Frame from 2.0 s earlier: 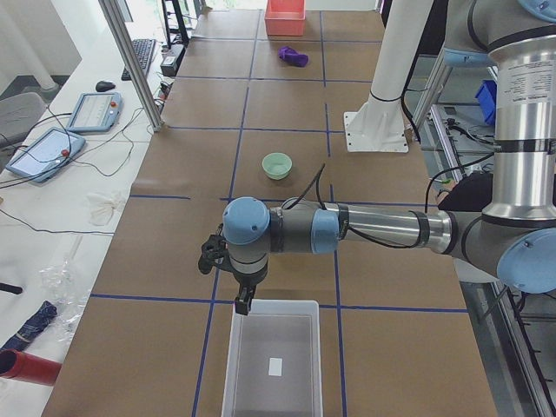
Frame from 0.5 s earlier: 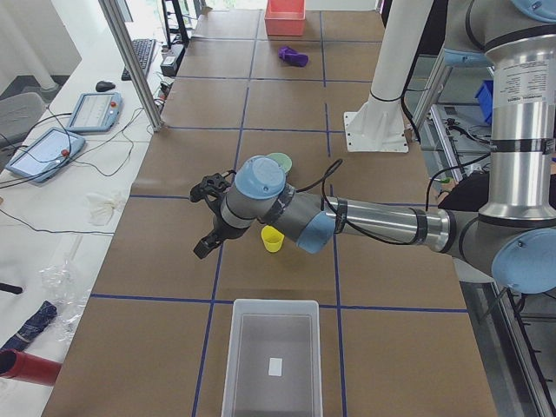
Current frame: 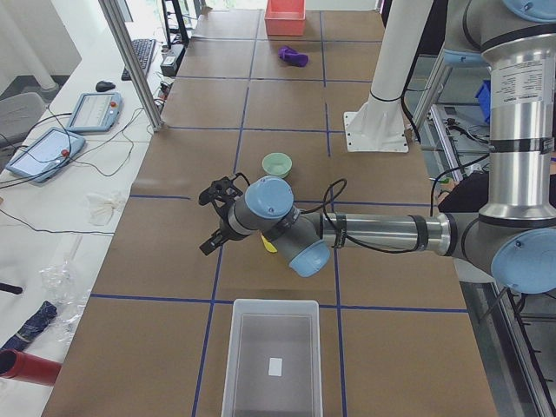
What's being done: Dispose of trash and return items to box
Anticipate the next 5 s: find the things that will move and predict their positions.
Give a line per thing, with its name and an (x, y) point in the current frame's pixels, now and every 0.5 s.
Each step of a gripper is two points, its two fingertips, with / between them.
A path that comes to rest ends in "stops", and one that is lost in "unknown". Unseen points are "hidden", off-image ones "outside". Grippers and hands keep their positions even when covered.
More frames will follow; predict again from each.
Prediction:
yellow cup: (273, 238) (273, 238) (273, 238) (273, 237) (274, 235) (274, 234) (272, 256) (269, 285) (272, 303) (279, 316) (276, 328)
left gripper: (202, 248)/(206, 254) (230, 249)/(236, 253) (259, 249)/(266, 252) (267, 249)/(274, 251) (270, 249)/(276, 251) (273, 249)/(278, 250) (266, 271)/(271, 273) (257, 298)/(262, 302) (260, 319)/(265, 324) (270, 337)/(275, 341) (271, 336)/(277, 341)

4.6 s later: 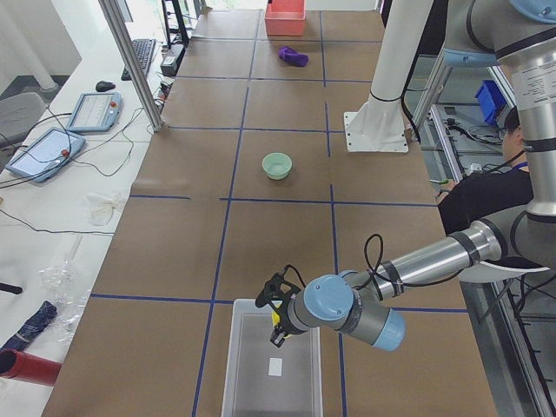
yellow cup: (281, 320) (274, 332) (267, 345) (262, 354) (263, 358) (265, 361) (264, 359) stops
purple cloth: (294, 56) (294, 56) (294, 56) (294, 56) (294, 56) (294, 56) (293, 56) (291, 53) (282, 33) (274, 14) (276, 11)
left gripper: (273, 342)/(278, 347) (271, 334)/(276, 338) (268, 326)/(274, 330) (262, 315)/(268, 319) (243, 298)/(249, 302) (224, 280)/(230, 285) (220, 276)/(225, 281) (219, 275)/(224, 280) stops

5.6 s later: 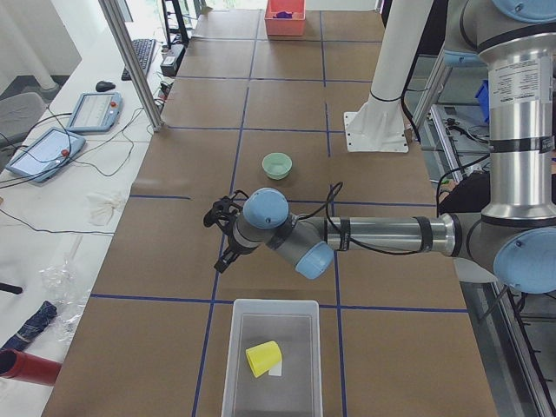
light green bowl: (277, 165) hidden hidden hidden (277, 164) (278, 161) (276, 169) (268, 210) (261, 250) (264, 288) (278, 323)
left gripper: (215, 268)/(222, 272) (231, 230)/(237, 234) (247, 202)/(254, 204) (263, 188)/(270, 189) (277, 177)/(284, 177) (278, 173)/(284, 173) (274, 181)/(279, 182) (254, 221)/(259, 223) (234, 260)/(240, 264) (236, 302)/(241, 306) (258, 345)/(263, 349)

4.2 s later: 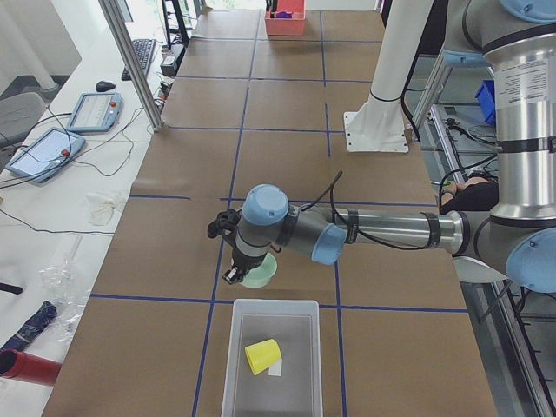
light green bowl: (257, 269) (271, 305) (284, 337) (289, 336) stops
left gripper: (225, 279)/(230, 283) (246, 322)/(252, 326) (266, 361)/(271, 365) (267, 351)/(272, 355) (263, 339)/(269, 344) (242, 319)/(247, 324) (246, 316)/(252, 319) (250, 314)/(256, 315) (252, 314)/(258, 316) stops

